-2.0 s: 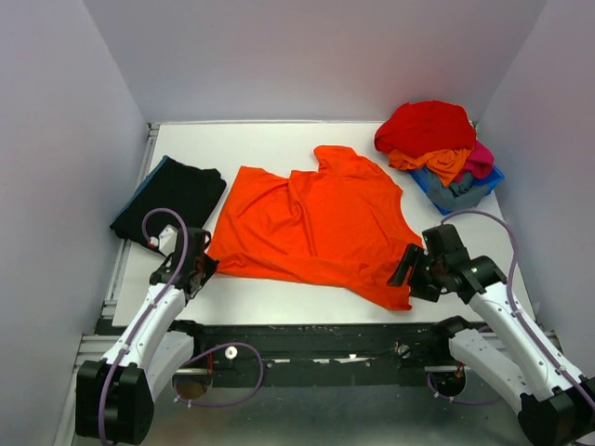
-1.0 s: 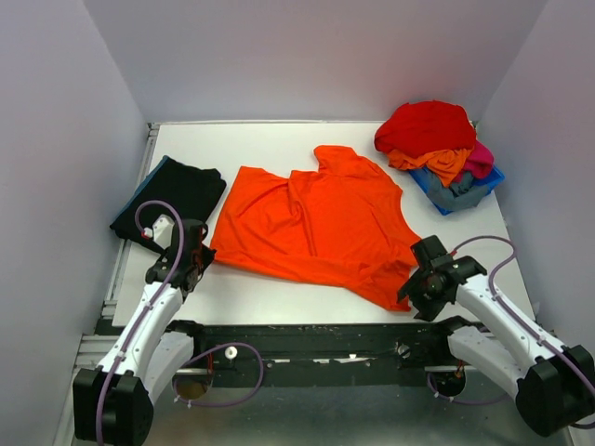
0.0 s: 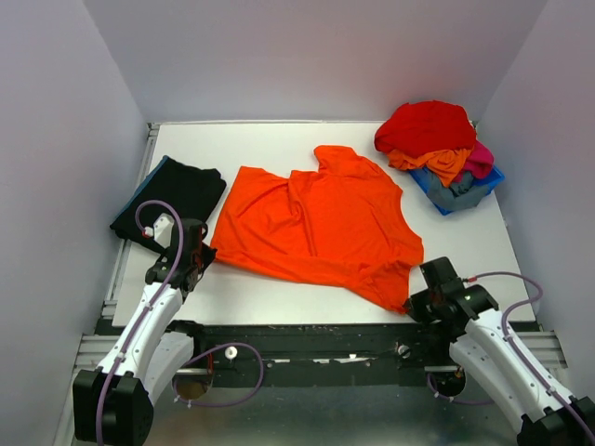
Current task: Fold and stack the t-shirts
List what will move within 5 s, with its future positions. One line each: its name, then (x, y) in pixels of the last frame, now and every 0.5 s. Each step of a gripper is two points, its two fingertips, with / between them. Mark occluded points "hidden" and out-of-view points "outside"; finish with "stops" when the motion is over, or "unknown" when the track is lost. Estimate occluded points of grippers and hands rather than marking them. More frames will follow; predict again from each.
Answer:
orange t-shirt: (321, 225) (320, 223) (319, 213) (317, 195) (313, 146) (324, 158) (314, 134) (312, 82) (324, 117) (309, 173) (311, 200)
robot's left gripper: (209, 250)/(209, 250) (210, 249)/(210, 249) (208, 216)/(208, 216) (206, 206)/(206, 206) (174, 109)/(174, 109) (99, 73)/(99, 73) (168, 85)/(168, 85) (156, 11)/(156, 11) (191, 117)/(191, 117) (189, 190)/(189, 190) (198, 231)/(198, 231)
robot's right gripper: (405, 307)/(406, 310) (412, 277)/(412, 277) (408, 202)/(408, 202) (417, 180)/(417, 180) (439, 93)/(439, 93) (577, 82)/(577, 82) (448, 46)/(448, 46) outside (423, 99)/(423, 99) (415, 194)/(415, 194) (432, 242)/(432, 242)

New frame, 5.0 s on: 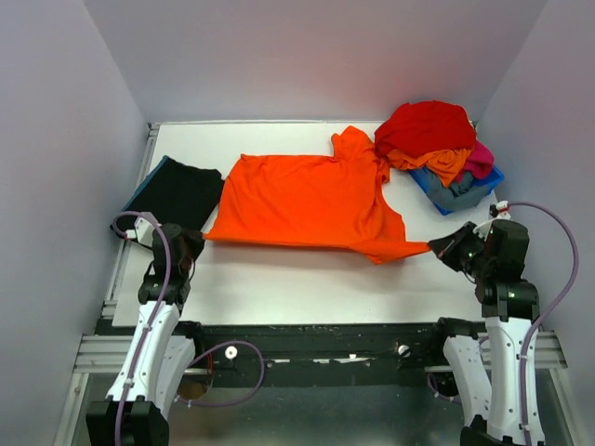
robot's left gripper: (199, 231)/(199, 231) (205, 225)/(205, 225) (209, 211)/(209, 211) (216, 203)/(216, 203) (216, 198)/(216, 198) (211, 201)/(223, 186) (209, 225)/(218, 212) (212, 242)/(219, 230) (219, 230)/(219, 230) (215, 228)/(215, 228) (212, 227)/(212, 227)
robot's right gripper: (432, 242)/(432, 242) (421, 238)/(421, 238) (408, 206)/(408, 206) (414, 195)/(414, 195) (414, 187)/(414, 187) (406, 183)/(421, 193) (403, 230)/(411, 238) (400, 237)/(407, 246) (396, 243)/(402, 251) (395, 252)/(401, 259) (397, 244)/(402, 251)

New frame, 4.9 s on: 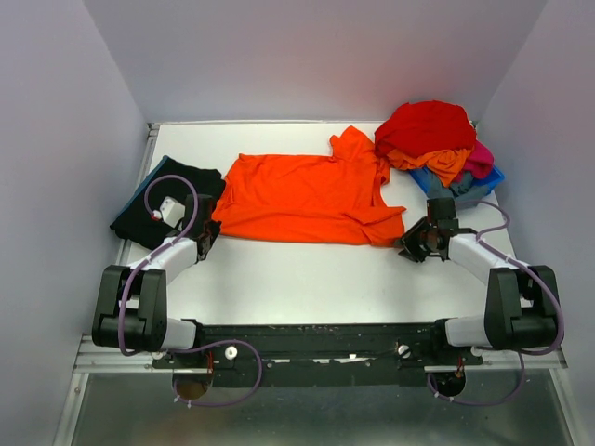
orange t-shirt: (308, 196) (308, 196) (308, 196) (311, 198) (321, 174) (315, 226) (314, 234) stops
robot's left gripper: (212, 227)/(212, 227) (211, 226)/(211, 226) (209, 224)/(209, 224) (208, 225)/(208, 225) (197, 180)/(197, 180) (200, 259)/(200, 259) (185, 256)/(199, 237) (205, 225)/(222, 210) (197, 185)/(213, 169) (189, 190)/(203, 174) (185, 186)/(201, 170)
robot's right gripper: (396, 244)/(401, 252) (402, 239)/(407, 245) (410, 243)/(410, 243) (415, 246)/(415, 246) (431, 188)/(431, 188) (425, 277)/(425, 277) (424, 247)/(436, 258) (412, 215)/(412, 215) (399, 209)/(399, 209) (408, 213)/(408, 213) (418, 208)/(418, 208)

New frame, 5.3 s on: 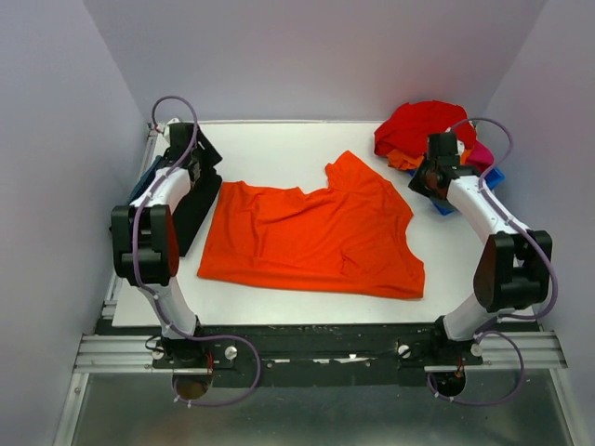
robot's left gripper: (200, 169)/(216, 157) (227, 173)/(240, 167) (221, 183)/(235, 177) (227, 182)/(227, 182) (227, 182)/(227, 182) (223, 175)/(223, 175) (220, 174)/(220, 174) (220, 174)/(220, 174) (210, 173)/(210, 173) (220, 165)/(220, 165) (213, 177)/(213, 177)
robot's right gripper: (414, 188)/(414, 188) (402, 191)/(402, 191) (401, 187)/(401, 187) (384, 164)/(389, 165) (371, 148)/(379, 151) (357, 161)/(365, 163) (357, 162)/(357, 162) (374, 158)/(374, 158) (380, 150)/(380, 150) (385, 154)/(385, 154) (386, 177)/(386, 177)

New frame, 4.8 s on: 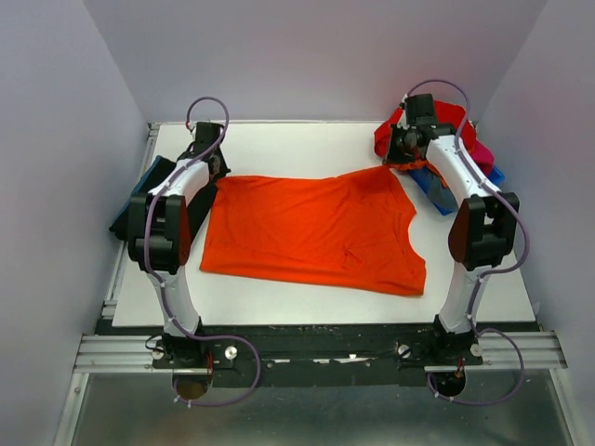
orange t-shirt: (315, 230) (312, 238) (313, 244) stops
robot's left gripper: (218, 173)/(218, 173) (211, 189)/(211, 189) (209, 205)/(209, 205) (203, 212)/(217, 205) (229, 202)/(246, 196) (261, 194)/(276, 190) (290, 199)/(305, 198) (320, 219)/(335, 222) (342, 229)/(355, 234) (355, 238)/(355, 238) (346, 246)/(346, 246)
robot's right gripper: (384, 163)/(384, 163) (389, 196)/(389, 196) (391, 230)/(391, 230) (387, 223)/(399, 227) (359, 208)/(374, 210) (358, 214)/(358, 214) (343, 246)/(352, 246) (379, 226)/(393, 231) (391, 225)/(405, 230) (392, 224)/(406, 229) (380, 225)/(392, 230)

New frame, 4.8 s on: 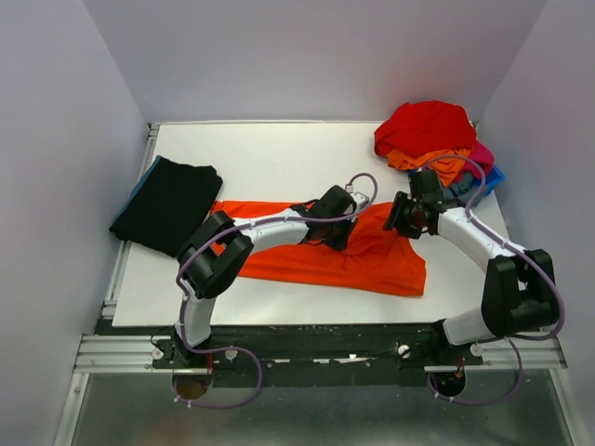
robot's left gripper: (346, 248)/(346, 248) (343, 248)/(343, 248) (336, 243)/(343, 249) (282, 216)/(300, 217) (222, 211)/(233, 202) (209, 218)/(217, 209) (209, 229)/(214, 222) (210, 222)/(214, 217) (210, 219)/(216, 213) (214, 213)/(214, 213) (212, 205)/(212, 205)
robot's right gripper: (385, 227)/(399, 232) (376, 260)/(382, 263) (376, 256)/(387, 261) (372, 264)/(382, 270) (374, 265)/(374, 265) (382, 255)/(382, 255) (384, 259)/(384, 259) (384, 259)/(384, 259) (384, 260)/(384, 260) (384, 260)/(384, 260) (387, 252)/(387, 252)

